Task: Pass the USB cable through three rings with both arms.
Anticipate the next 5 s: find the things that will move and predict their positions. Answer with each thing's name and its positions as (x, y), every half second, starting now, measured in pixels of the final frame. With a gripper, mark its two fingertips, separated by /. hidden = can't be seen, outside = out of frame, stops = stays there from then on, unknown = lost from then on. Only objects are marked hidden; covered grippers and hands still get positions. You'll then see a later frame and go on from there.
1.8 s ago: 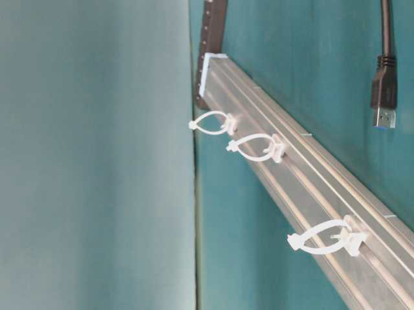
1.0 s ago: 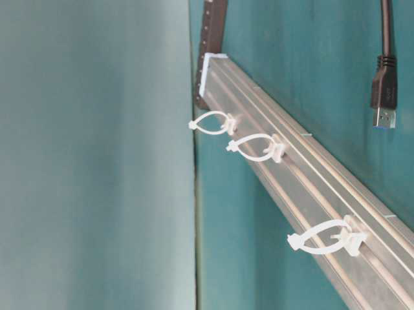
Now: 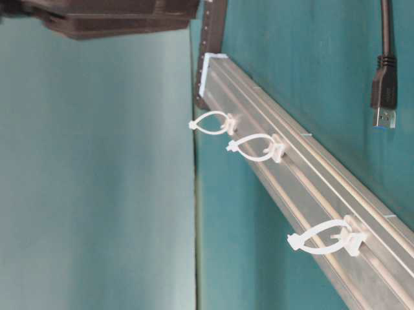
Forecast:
black USB cable: (386, 72) (386, 72) (386, 72) (386, 72) (387, 72) (390, 72) (392, 71) (288, 61) (197, 51) (160, 43) (123, 34)
right gripper: (188, 24)/(196, 11) (231, 37)/(260, 21) (296, 28)/(339, 9) (338, 25)/(390, 5) (361, 21)/(401, 5) (381, 16)/(405, 6) (401, 11)/(409, 6) (285, 10)/(291, 3) (184, 11)/(189, 3) (154, 25)/(159, 17) (125, 38)/(129, 31)

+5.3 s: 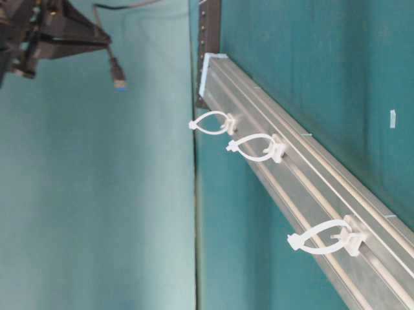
black USB cable: (100, 29) (120, 36) (139, 42) (159, 49) (165, 52) (171, 55) (176, 57) (177, 60) (179, 65) (181, 70) (183, 73)
right gripper: (107, 46)/(111, 40) (129, 54)/(132, 48) (150, 62)/(154, 56) (172, 70)/(175, 64) (180, 73)/(183, 68) (188, 77)/(190, 71) (194, 81)/(196, 75) (191, 83)/(194, 76) (191, 88)/(194, 81) (192, 92)/(194, 86) (197, 95)/(200, 89)
left gripper: outside outside outside outside outside outside outside outside outside (90, 205)/(96, 217) (162, 169)/(166, 188)

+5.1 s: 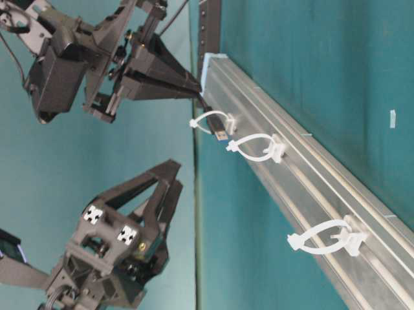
black USB cable: (184, 74) (184, 76) (184, 76) (184, 76) (185, 76) (185, 76) (186, 77) (190, 85) (189, 92) (195, 94) (198, 95)
right gripper: (198, 96)/(201, 89) (198, 101)/(202, 94) (199, 101)/(203, 95) (200, 101)/(204, 94) (200, 100)/(204, 94) (201, 99)/(204, 93) (197, 103)/(208, 87) (182, 120)/(210, 85) (168, 119)/(197, 85) (166, 127)/(197, 90) (174, 133)/(205, 97)
left gripper: (175, 163)/(179, 183) (197, 145)/(198, 167) (216, 123)/(211, 149) (224, 122)/(219, 148) (226, 124)/(222, 144) (224, 128)/(222, 138) (224, 128)/(222, 138) (227, 132)/(225, 142) (224, 142)/(222, 152) (229, 144)/(226, 154) (231, 144)/(228, 155)

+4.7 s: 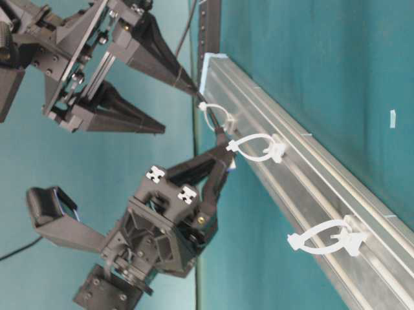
black USB cable: (198, 94) (199, 95) (199, 96) (199, 96) (199, 97) (199, 97) (198, 97) (201, 96) (211, 92) (212, 87) (215, 90)
right gripper: (165, 130)/(197, 92) (182, 135)/(211, 101) (198, 139)/(223, 110) (208, 134)/(221, 119) (216, 131)/(223, 122) (216, 132)/(223, 124) (218, 134)/(224, 127) (223, 132)/(228, 125) (230, 119)/(235, 112) (232, 113)/(237, 105) (235, 117)/(240, 109)
left gripper: (231, 145)/(228, 155) (230, 144)/(228, 154) (229, 143)/(227, 154) (228, 143)/(226, 154) (229, 145)/(227, 155) (229, 146)/(227, 156) (212, 162)/(217, 185) (141, 234)/(160, 248) (129, 260)/(150, 272) stops

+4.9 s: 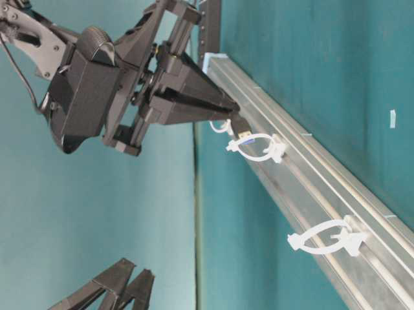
black USB cable: (214, 89) (218, 93) (222, 97) (224, 100) (221, 107) (222, 109) (223, 112) (223, 113) (224, 113) (226, 115) (229, 117)
right gripper: (234, 116)/(239, 108) (238, 121)/(244, 113) (243, 126)/(249, 118) (247, 129)/(253, 120) (246, 136)/(252, 128) (248, 138)/(254, 130) (249, 139)/(256, 132) (250, 140)/(256, 132) (250, 140)/(257, 132) (250, 140)/(257, 132) (239, 156)/(267, 116)
left gripper: (129, 261)/(149, 273) (129, 261)/(149, 273) (127, 261)/(150, 273) (118, 262)/(149, 272) (149, 238)/(176, 249) (192, 199)/(205, 213) (235, 160)/(234, 176) (258, 147)/(249, 163) (266, 150)/(256, 164) (268, 154)/(260, 165) (268, 157)/(263, 166)

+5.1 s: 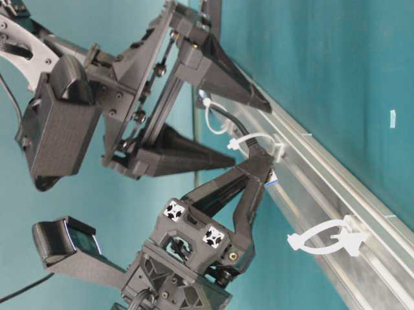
black USB cable: (230, 118) (244, 128) (237, 136) (240, 138) (241, 139) (241, 140) (241, 141) (238, 142) (239, 141) (250, 139) (257, 142)
right gripper: (235, 163)/(271, 109) (214, 171)/(253, 118) (220, 176)/(257, 127) (250, 187)/(289, 136) (257, 180)/(287, 140) (265, 173)/(282, 150) (271, 168)/(278, 159) (271, 174)/(278, 165) (274, 175)/(281, 167) (287, 171)/(294, 162) (297, 176)/(305, 166)
left gripper: (268, 157)/(263, 166) (286, 181)/(281, 191) (283, 193)/(278, 200) (284, 189)/(279, 197) (286, 192)/(281, 200) (287, 193)/(282, 201) (281, 193)/(278, 202) (250, 194)/(259, 207) (217, 219)/(237, 229) outside outside

